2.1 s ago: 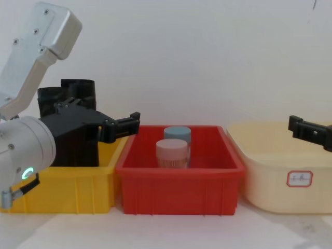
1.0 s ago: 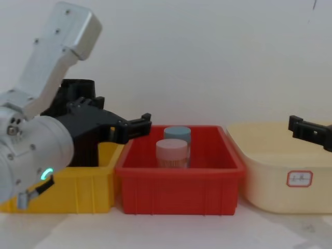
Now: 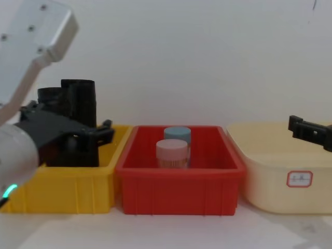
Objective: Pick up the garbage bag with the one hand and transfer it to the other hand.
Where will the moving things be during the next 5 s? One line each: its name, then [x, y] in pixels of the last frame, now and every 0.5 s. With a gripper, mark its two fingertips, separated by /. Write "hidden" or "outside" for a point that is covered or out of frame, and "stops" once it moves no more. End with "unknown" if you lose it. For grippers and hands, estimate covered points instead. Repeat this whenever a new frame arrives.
black garbage bag roll: [57, 141] [57, 141] [57, 141] [57, 141] [57, 141] [59, 140] [69, 128] [105, 102] [157, 71] [204, 59] [240, 54]
robot's left gripper: [64, 104]/[114, 125] [28, 106]/[81, 124] [31, 111]/[81, 122] [30, 104]/[78, 112] [33, 99]/[79, 106] [48, 98]/[82, 103] [57, 91]/[81, 94] [94, 57]/[117, 62] [151, 25]/[174, 29] [215, 6]/[240, 8] [232, 7]/[258, 7]

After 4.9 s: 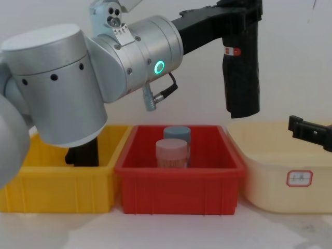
black garbage bag roll: [241, 53] [236, 57] [232, 61] [233, 61] [234, 61] [234, 61] [234, 61] [234, 60] [233, 60] [236, 55] [249, 49]
robot's left gripper: [234, 3]/[260, 4] [220, 14]/[246, 13] [219, 15]/[244, 12] [219, 15]/[243, 11] [219, 15]/[243, 11] [219, 15]/[243, 11] [219, 15]/[243, 11] [219, 15]/[243, 11] [219, 15]/[243, 11] [217, 15]/[247, 10] [208, 17]/[255, 9]
robot's right gripper: [291, 120]/outside [291, 120]/outside [290, 119]/outside [268, 108]/[313, 91] [244, 102]/[285, 77] [234, 99]/[273, 74] [219, 97]/[257, 74] [211, 95]/[245, 75] [214, 88]/[233, 77] [214, 83]/[232, 73] [227, 75]/[246, 67]

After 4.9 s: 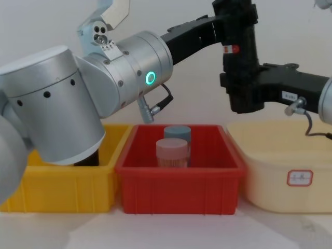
black garbage bag roll: [240, 50] [282, 47] [323, 73] [327, 107] [331, 141] stops
robot's left gripper: [209, 17]/[254, 9] [208, 17]/[255, 9] [208, 17]/[255, 9] [208, 17]/[255, 9] [208, 17]/[256, 9] [195, 18]/[242, 12] [146, 17]/[192, 16] [94, 13]/[142, 13] [76, 10]/[125, 12] [71, 9]/[120, 11] [69, 9]/[119, 11]
robot's right gripper: [222, 77]/[241, 68] [262, 73]/[282, 67] [305, 87]/[327, 81] [306, 92]/outside [290, 61]/outside [256, 26]/[300, 13] [232, 27]/[275, 17] [210, 40]/[252, 30] [177, 79]/[216, 67] [157, 122]/[194, 105] [158, 142]/[193, 123]

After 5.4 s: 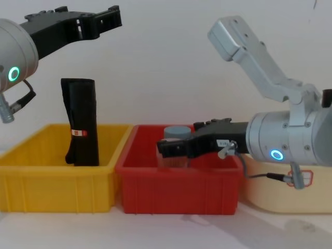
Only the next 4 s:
pink-lidded toothpick jar: [172, 165] [172, 165] [172, 165] [173, 162] [184, 139] [226, 99] [270, 90] [284, 112] [268, 148]
robot's right gripper: [158, 145]/[193, 127] [154, 149]/[189, 131] [150, 152]/[182, 136] [154, 151]/[177, 140] [162, 127]/[185, 117] [208, 75]/[233, 66] [258, 69]/[284, 61] [269, 95]/[295, 87] [269, 108]/[307, 96]

